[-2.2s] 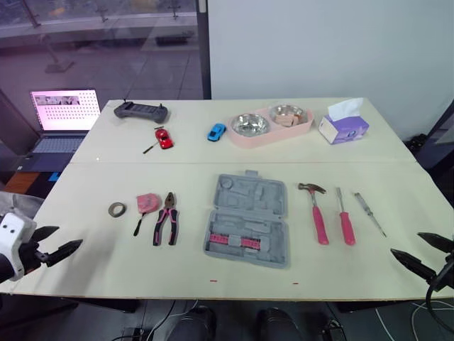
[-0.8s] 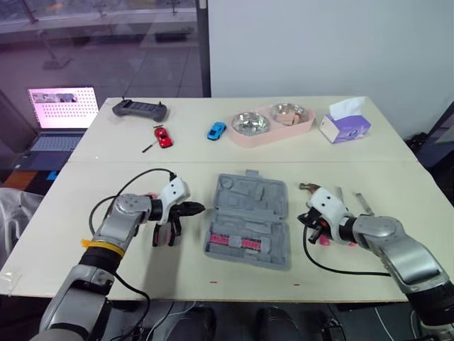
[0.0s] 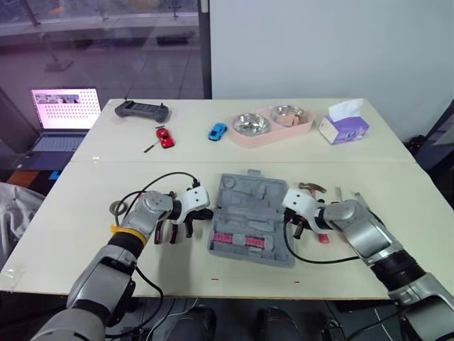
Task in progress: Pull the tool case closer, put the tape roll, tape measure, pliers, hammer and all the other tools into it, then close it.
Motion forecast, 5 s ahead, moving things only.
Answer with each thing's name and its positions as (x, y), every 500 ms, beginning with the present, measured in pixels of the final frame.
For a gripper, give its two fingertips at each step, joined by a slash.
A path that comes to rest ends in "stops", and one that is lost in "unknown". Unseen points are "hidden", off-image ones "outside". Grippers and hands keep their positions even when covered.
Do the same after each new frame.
grey tool case: (252, 219) (249, 244) (247, 261) (249, 264) (252, 269) (253, 267) (253, 267) (256, 268) stops
left gripper: (212, 212)/(213, 215) (210, 237)/(210, 240) (208, 252)/(208, 256) (211, 254)/(210, 257) (214, 257)/(212, 261) (215, 256)/(214, 259) (209, 254)/(209, 257) (172, 242)/(173, 244) (82, 236)/(100, 249) (47, 238)/(72, 253) (60, 236)/(83, 251)
right gripper: (286, 215)/(285, 218) (285, 233)/(284, 236) (283, 247)/(282, 250) (284, 252)/(283, 255) (289, 258)/(287, 261) (289, 256)/(287, 259) (295, 257)/(294, 259) (329, 244)/(327, 246) (408, 231)/(388, 247) (436, 234)/(410, 253) (429, 230)/(402, 249)

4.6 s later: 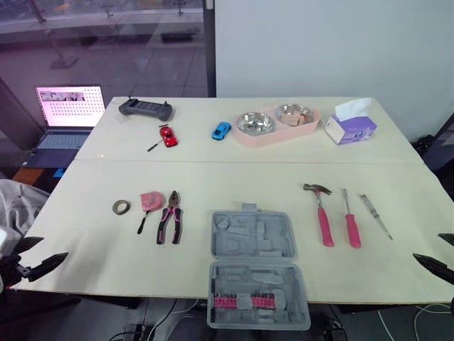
black tape roll: (121, 207) (121, 207) (118, 208) (116, 209) (113, 210) (113, 210) (114, 209) (114, 202) (141, 199) (195, 211) (214, 220)
left gripper: (44, 238)/(69, 253) (64, 235)/(87, 251) (82, 226)/(100, 243) (100, 216)/(114, 235) (118, 207)/(128, 227) (117, 205)/(131, 224) (118, 206)/(126, 215) (118, 201)/(121, 205) (143, 199)/(147, 203) (195, 212)/(198, 217) (213, 221)/(215, 226)
right gripper: (438, 234)/(412, 254) (426, 229)/(400, 248) (372, 217)/(350, 240) (317, 205)/(300, 232) (262, 193)/(250, 224) (264, 193)/(252, 223) (265, 193)/(251, 222) (265, 189)/(251, 220) (261, 187)/(248, 219) (257, 192)/(247, 226) (259, 194)/(252, 229)

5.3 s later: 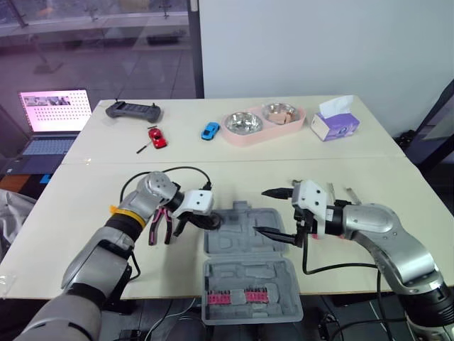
left gripper: (214, 222)/(215, 227) (213, 213)/(212, 234) (220, 209)/(214, 234) (219, 199)/(221, 207) (223, 207)/(223, 220) (223, 210)/(223, 225) (213, 204)/(214, 217) (125, 212)/(130, 220) (79, 228)/(91, 238) (80, 228)/(100, 242) (118, 222)/(143, 229)
right gripper: (261, 193)/(253, 227) (264, 190)/(254, 223) (264, 188)/(254, 222) (265, 188)/(253, 220) (265, 188)/(252, 220) (264, 188)/(252, 219) (273, 186)/(261, 216) (345, 194)/(326, 220) (385, 204)/(362, 228) (392, 209)/(368, 233) (300, 195)/(287, 229)

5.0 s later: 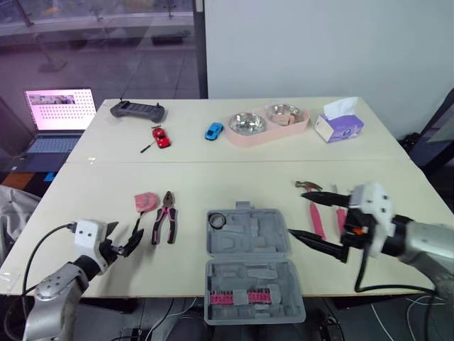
pink tape measure: (147, 202) (147, 202) (147, 202) (144, 208) (138, 230) (133, 255) (133, 256) (133, 257) (134, 260) (135, 262) (156, 256)
left gripper: (118, 222)/(143, 229) (126, 216)/(150, 216) (131, 215)/(150, 215) (138, 222)/(141, 221) (133, 248)/(137, 247) (124, 274)/(131, 275) (114, 266)/(131, 277) (102, 244)/(113, 270) (115, 247)/(123, 273) (127, 250)/(133, 277) (155, 243)/(158, 272)
right gripper: (300, 195)/(287, 229) (267, 196)/(262, 234) (266, 195)/(259, 232) (268, 200)/(259, 236) (269, 203)/(261, 239) (271, 203)/(262, 238) (272, 200)/(263, 235) (273, 195)/(263, 229) (276, 194)/(266, 228) (280, 194)/(268, 227) (268, 204)/(258, 230)

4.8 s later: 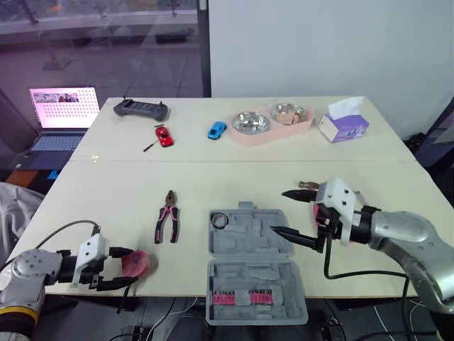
pink tape measure: (135, 264) (187, 246) (223, 233) (227, 231) (229, 230) (258, 242) (295, 257) (315, 266) stops
left gripper: (135, 251)/(138, 278) (186, 230)/(188, 263) (223, 216)/(224, 251) (227, 213)/(228, 248) (230, 213)/(232, 253) (217, 220)/(220, 261) (201, 229)/(204, 270) (194, 234)/(197, 274) (193, 231)/(197, 270) stops
right gripper: (282, 194)/(270, 227) (248, 220)/(242, 234) (229, 233)/(226, 236) (231, 226)/(229, 228) (234, 223)/(232, 225) (262, 235)/(260, 237) (298, 249)/(295, 252) (305, 253)/(328, 265) (310, 250)/(322, 274) (316, 248)/(316, 283) (314, 248)/(314, 283)

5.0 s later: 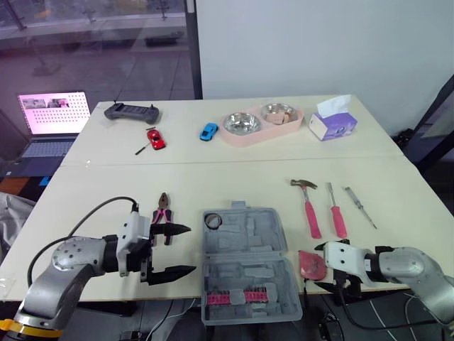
pink tape measure: (312, 266) (312, 266) (312, 266) (313, 270) (280, 227) (266, 219) (268, 223) (266, 222) stops
left gripper: (191, 229)/(196, 267) (191, 232)/(196, 271) (191, 234)/(196, 272) (189, 237)/(195, 275) (189, 218)/(199, 251) (185, 219)/(196, 251) (185, 219)/(196, 250) (186, 222)/(196, 255) (186, 224)/(196, 257) (186, 223)/(197, 255) (185, 219)/(198, 249)
right gripper: (314, 248)/(314, 283) (311, 249)/(310, 283) (307, 249)/(306, 283) (308, 256)/(305, 283) (273, 212)/(277, 242) (264, 210)/(267, 231) (266, 214)/(268, 235) (264, 213)/(265, 234) (263, 210)/(262, 231) (264, 207)/(262, 224) (265, 208)/(261, 221)

